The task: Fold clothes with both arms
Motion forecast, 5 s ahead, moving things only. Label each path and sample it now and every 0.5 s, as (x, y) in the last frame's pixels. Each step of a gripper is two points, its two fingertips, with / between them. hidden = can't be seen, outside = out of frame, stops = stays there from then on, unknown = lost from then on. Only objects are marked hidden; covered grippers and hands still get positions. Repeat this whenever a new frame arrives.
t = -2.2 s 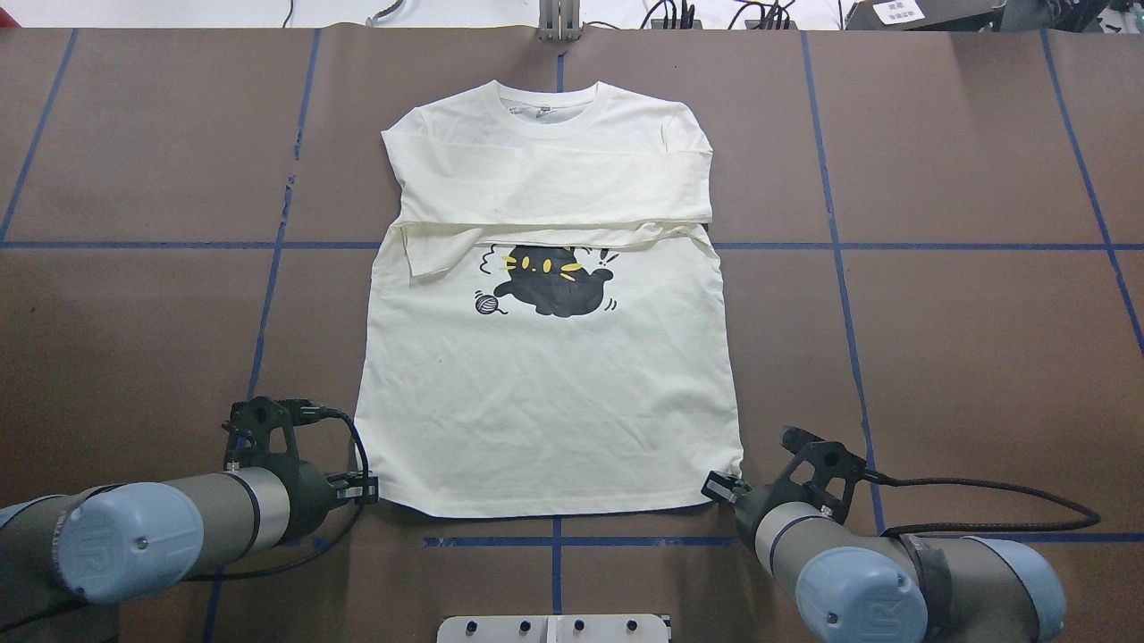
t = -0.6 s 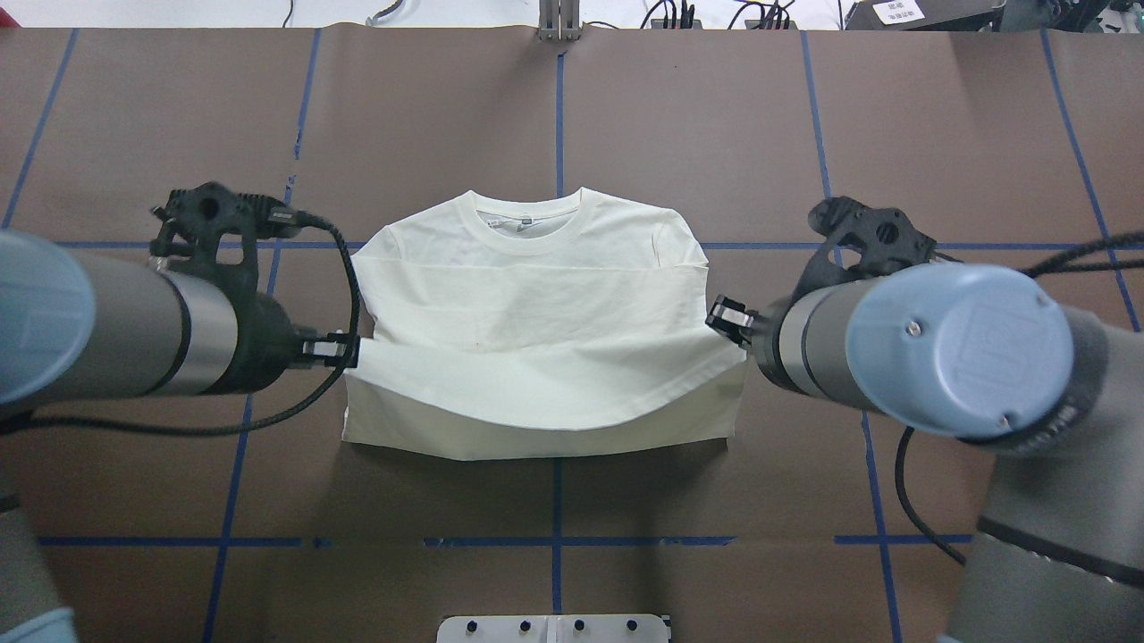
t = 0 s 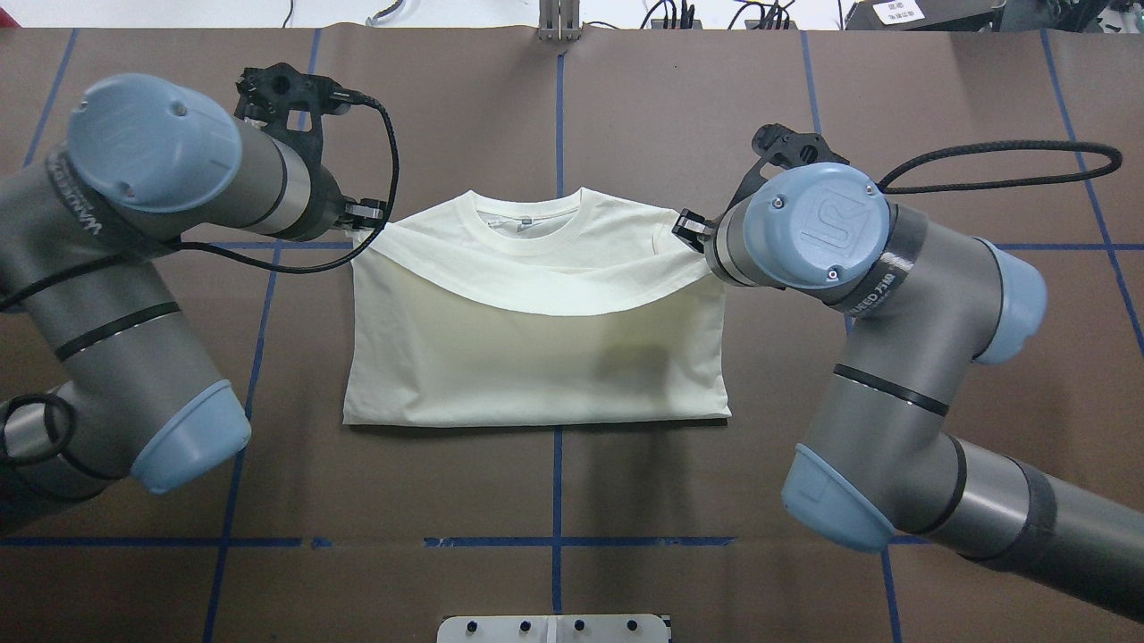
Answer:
white long-sleeve shirt: (538, 316) (537, 312) (534, 311) (534, 311) (534, 311) (534, 311) (534, 311) (535, 311) (535, 309) (536, 308) (528, 295)
robot's left gripper: (354, 223)/(355, 223) (361, 208)/(362, 208) (360, 211)/(361, 211) (366, 212)/(367, 213) (336, 210)/(387, 227) (289, 281)/(347, 301) (333, 364)/(366, 370) (342, 383)/(375, 388) (350, 399)/(380, 404) (370, 408)/(371, 408) (347, 367)/(349, 367)
robot's right gripper: (716, 257)/(717, 257) (720, 241)/(721, 242) (710, 232)/(712, 233) (702, 229)/(704, 230) (699, 192)/(743, 208) (697, 182)/(760, 203) stops

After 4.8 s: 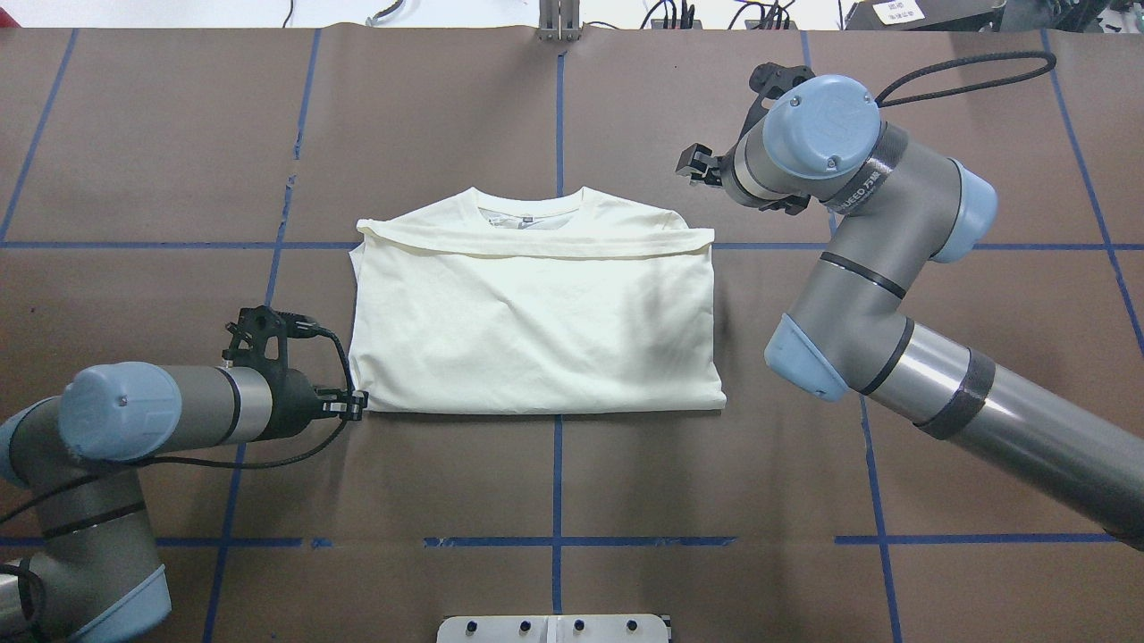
white long-sleeve shirt: (536, 307) (512, 273) (487, 238) (475, 221) (475, 221) (475, 221) (475, 221) (475, 221) (475, 221) (479, 226) (514, 265)
robot's left gripper: (363, 395)/(365, 396) (314, 276)/(315, 276) (344, 138)/(346, 138) (339, 100)/(352, 105) (304, 114)/(354, 139) (298, 119)/(349, 144) (298, 120)/(349, 145) (299, 121)/(349, 146) (300, 121)/(350, 147) stops
robot's right gripper: (697, 181)/(759, 203) (696, 181)/(759, 203) (695, 179)/(758, 202) (687, 178)/(750, 203) (629, 168)/(684, 202) (588, 213)/(629, 237) (584, 259)/(620, 278) (587, 270)/(617, 285) (595, 280)/(611, 288) (608, 283)/(610, 284) (637, 336)/(639, 337)

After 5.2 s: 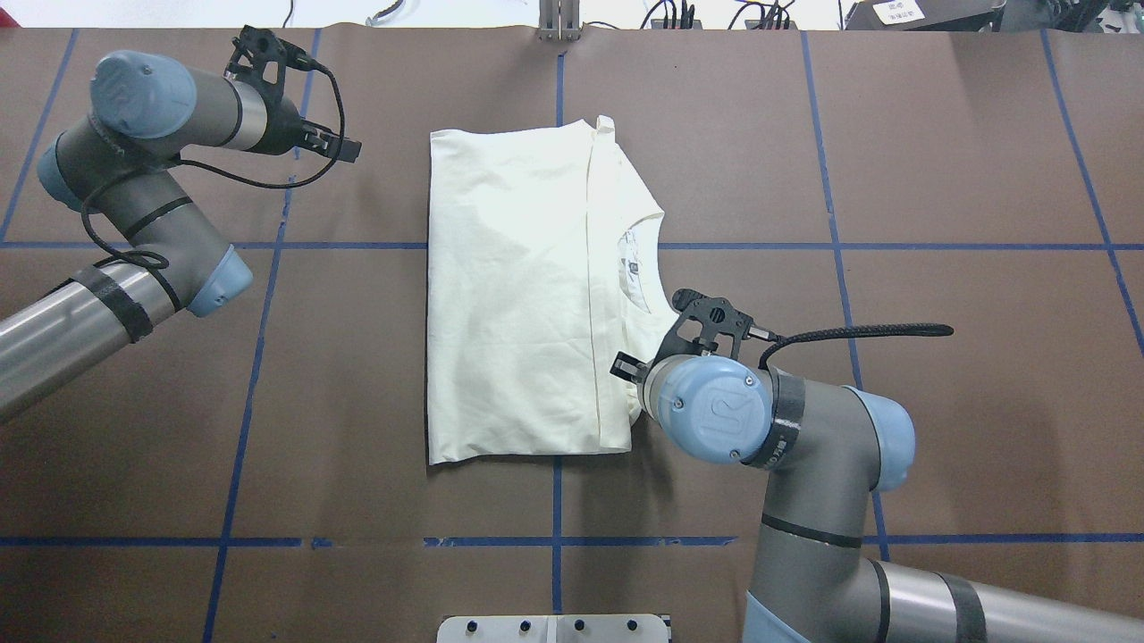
white long-sleeve shirt: (538, 291) (552, 303) (558, 307) stops
robot's left gripper: (307, 127)/(358, 151) (310, 125)/(361, 149) (312, 144)/(363, 167) (267, 170)/(324, 193) (247, 182)/(306, 206) stops
robot's right gripper: (652, 375)/(654, 376) (670, 392)/(684, 397) (646, 388)/(711, 402) (629, 410)/(701, 412) (623, 426)/(681, 412) (623, 458)/(667, 440) (623, 467)/(662, 450) (626, 469)/(655, 456) (639, 458)/(640, 457) (653, 444)/(654, 443) (686, 452)/(687, 452)

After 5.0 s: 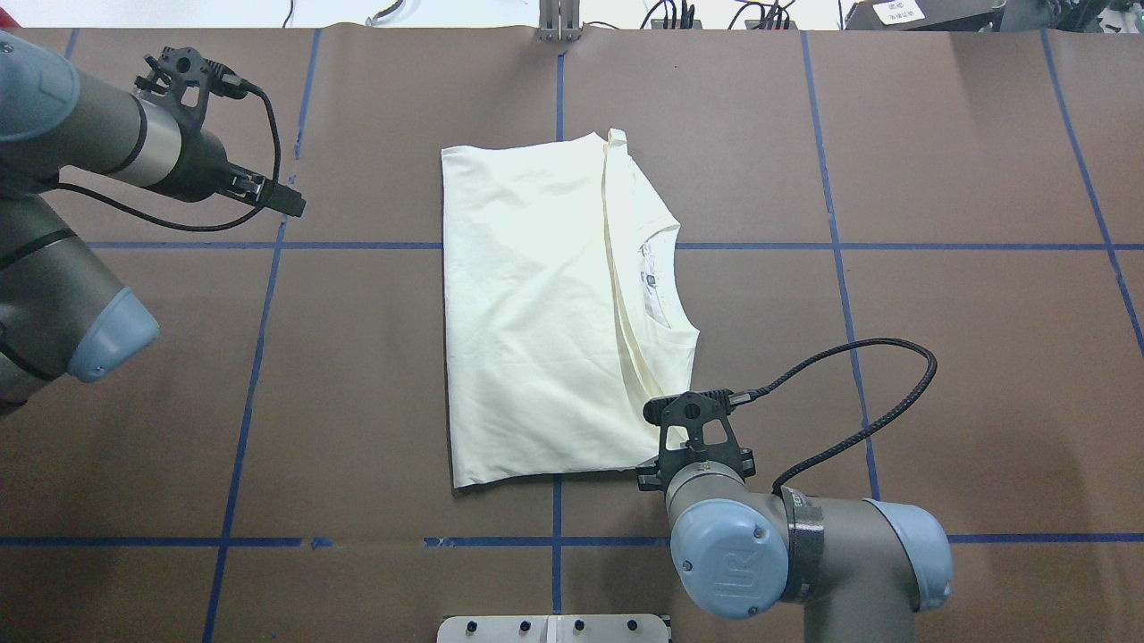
robot's left gripper: (242, 187)/(301, 209) (243, 188)/(302, 210) (250, 191)/(310, 211) (321, 257)/(383, 265) (376, 371)/(442, 367) (430, 457)/(465, 446) (431, 479)/(469, 468) (443, 477)/(481, 468) stops
robot's right gripper: (686, 451)/(687, 451) (678, 468)/(689, 467) (642, 450)/(708, 451) (628, 397)/(703, 410) (654, 369)/(721, 397) (665, 355)/(729, 388) stops

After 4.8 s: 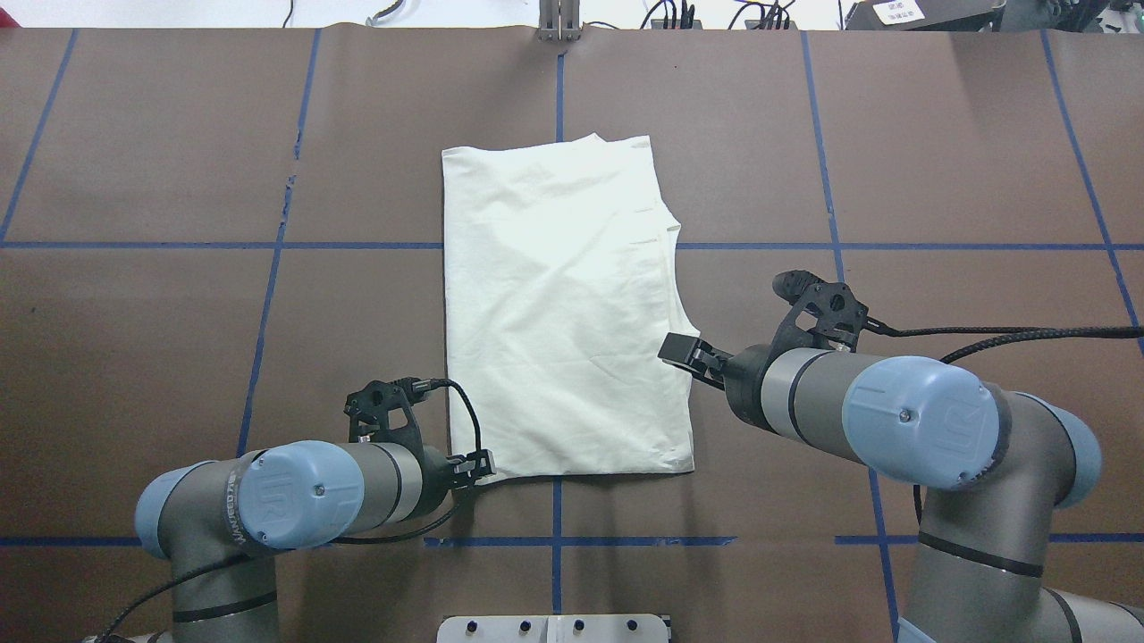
robot's left gripper: (449, 476)/(486, 466) (457, 475)/(482, 468) (457, 475)/(482, 469) (471, 469)/(472, 468) (478, 467)/(478, 467) (479, 467)/(480, 467) stops
robot's right gripper: (670, 355)/(733, 387) (670, 355)/(733, 387) (670, 355)/(733, 387) (670, 356)/(729, 393) (661, 370)/(710, 414) (643, 400)/(688, 448) (654, 388)/(703, 429) (662, 387)/(715, 423) (668, 390)/(717, 422) (666, 388)/(707, 415) (668, 391)/(688, 405)

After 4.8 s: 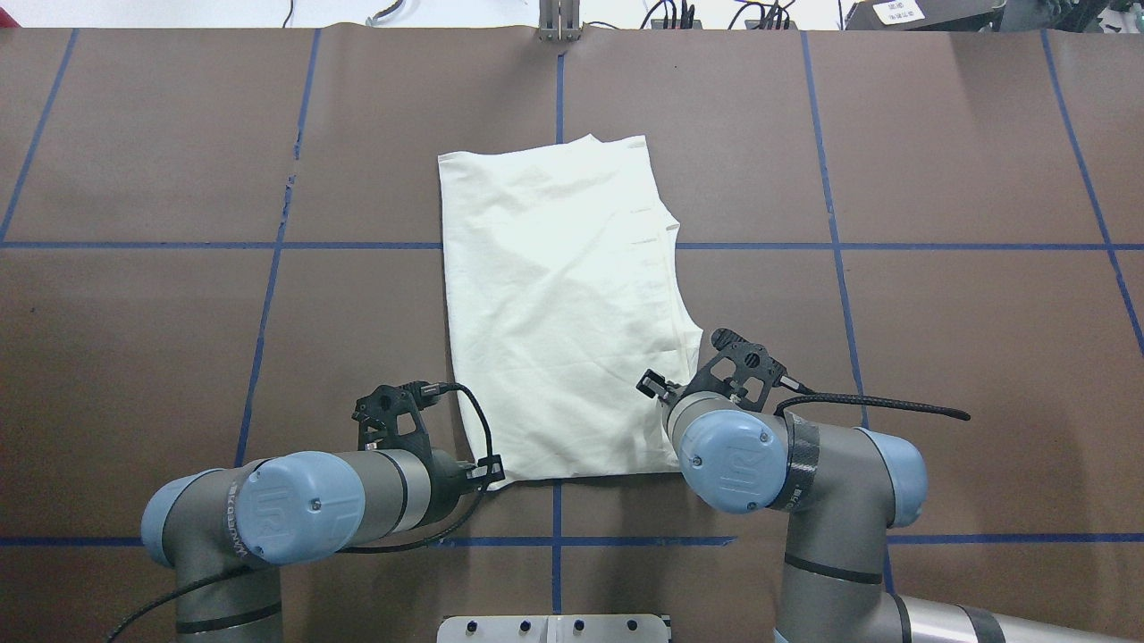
white long-sleeve shirt: (563, 311) (563, 312) (563, 312) (561, 359) (567, 397) (558, 350) (564, 342) (571, 335) stops
robot's left gripper: (486, 473)/(486, 473) (486, 473)/(487, 473) (490, 472)/(490, 472) (468, 485)/(468, 485) (450, 475)/(451, 475) (448, 340)/(449, 340) (463, 288)/(463, 288) (469, 289)/(469, 289) (446, 283)/(483, 283) (404, 261)/(471, 268) (401, 262)/(469, 269)
robot's right gripper: (667, 389)/(694, 408) (672, 395)/(680, 400) (670, 390)/(672, 392) (678, 409)/(681, 411) (681, 435)/(684, 437) (678, 358)/(680, 360) (654, 303)/(657, 305) (648, 291)/(650, 293) (630, 268)/(664, 289) (587, 265)/(650, 292) (568, 344)/(635, 353)

